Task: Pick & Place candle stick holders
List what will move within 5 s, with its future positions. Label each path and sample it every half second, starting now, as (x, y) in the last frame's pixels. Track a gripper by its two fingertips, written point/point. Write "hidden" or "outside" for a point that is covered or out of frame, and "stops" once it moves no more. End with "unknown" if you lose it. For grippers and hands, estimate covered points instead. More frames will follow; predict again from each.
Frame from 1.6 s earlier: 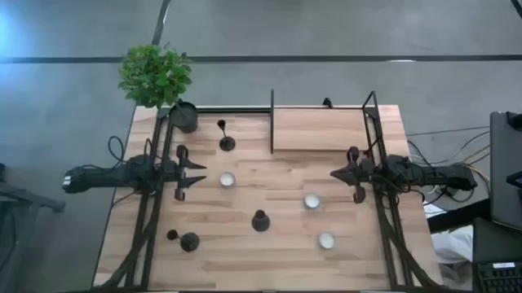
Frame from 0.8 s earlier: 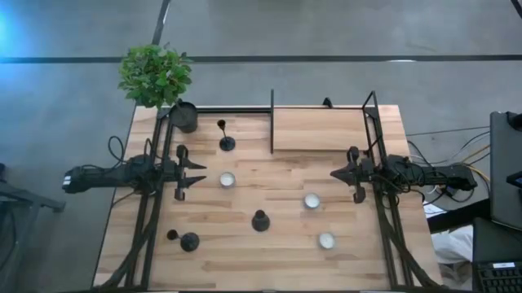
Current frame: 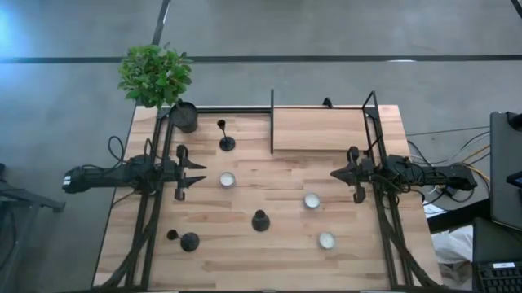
robot's left gripper: (209, 170)/(209, 178) (209, 170)/(209, 178) (209, 169)/(208, 175) (208, 163)/(209, 170) (209, 151)/(213, 157) (211, 147)/(216, 153) (214, 144)/(218, 149) (219, 139)/(224, 144) (223, 135)/(228, 139) (224, 132)/(225, 134) (226, 135)/(227, 135)

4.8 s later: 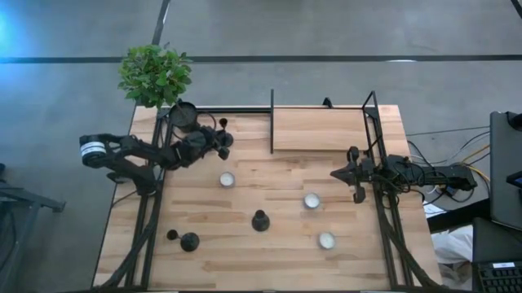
black candlestick holder: (225, 133) (225, 132) (224, 132) (224, 132) (224, 132) (226, 133) (230, 134) (231, 125) (233, 125) (243, 137) (260, 138)
robot's left gripper: (225, 132)/(225, 132) (227, 135)/(227, 135) (225, 144)/(225, 145) (219, 134)/(224, 138) (220, 122)/(226, 127) (228, 130)/(229, 131) (231, 131)/(231, 131) (232, 122)/(233, 122) (235, 118)/(235, 119) (245, 136)/(245, 137) (266, 137)/(266, 138)
robot's right gripper: (330, 174)/(330, 174) (330, 174)/(330, 174) (330, 174)/(330, 174) (330, 174)/(330, 174) (330, 174)/(330, 174) (330, 174)/(330, 174) (330, 174)/(330, 174) (333, 171)/(333, 170) (354, 141)/(354, 141) (326, 145)/(326, 145) (293, 147)/(294, 144)

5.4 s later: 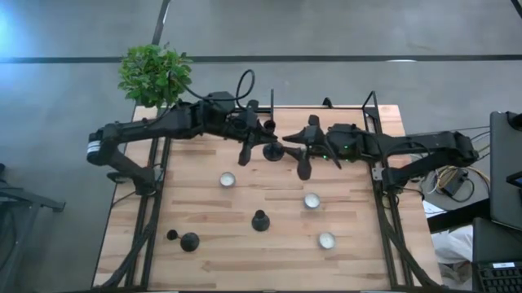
black candlestick holder: (272, 141) (273, 141) (274, 141) (291, 130) (320, 123) (334, 121) (340, 122) (347, 121) (352, 122) (348, 126) (341, 124)
robot's left gripper: (277, 138)/(277, 139) (278, 138)/(278, 139) (278, 137)/(278, 139) (276, 123)/(276, 133) (260, 125)/(260, 136) (241, 122)/(243, 133) (236, 130)/(238, 140) (228, 134)/(231, 144) (227, 139)/(230, 148) stops
robot's right gripper: (280, 147)/(282, 140) (270, 145)/(271, 139) (272, 142)/(272, 142) (289, 131)/(289, 131) (318, 124)/(318, 124) (332, 121)/(332, 121) (339, 122)/(339, 122) (347, 121)/(347, 121) (351, 120)/(351, 120) (348, 127)/(348, 126) (339, 122)/(339, 122)

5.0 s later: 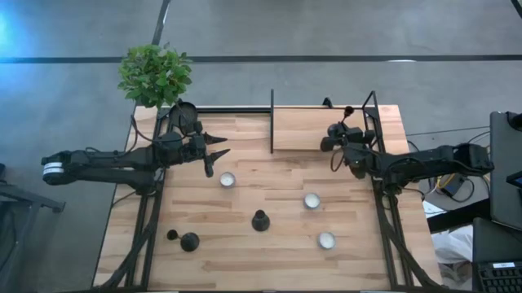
black candlestick holder: (341, 124) (334, 121) (337, 113) (336, 109) stops
robot's right gripper: (339, 122)/(339, 122) (333, 120)/(333, 120) (336, 111)/(336, 111) (336, 107)/(336, 107) stops

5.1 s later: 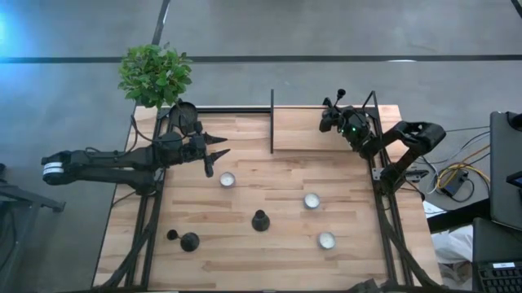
robot's right gripper: (332, 107)/(332, 107) (334, 107)/(335, 107) (336, 108)/(337, 108) (336, 108)/(336, 108) (334, 109)/(338, 108) (332, 109)/(339, 107) (330, 116)/(335, 115) (321, 129)/(324, 127) (306, 142)/(306, 140) (297, 151)/(297, 150) (303, 171)/(303, 171)

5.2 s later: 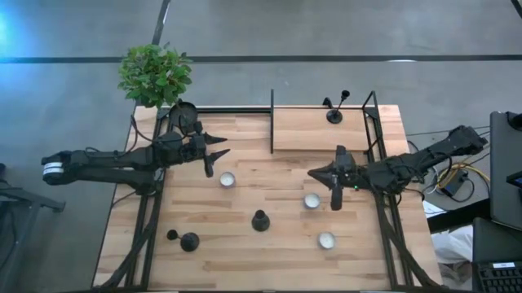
robot's left gripper: (227, 140)/(230, 149) (228, 139)/(230, 149) (227, 137)/(230, 146) (216, 143)/(218, 153) (185, 175)/(184, 182) (167, 192)/(166, 196) (187, 183)/(186, 187) (203, 194)/(201, 201) (186, 201)/(185, 208) (173, 222)/(173, 228) (162, 224)/(163, 230)
robot's right gripper: (309, 172)/(309, 172) (316, 169)/(316, 169) stops

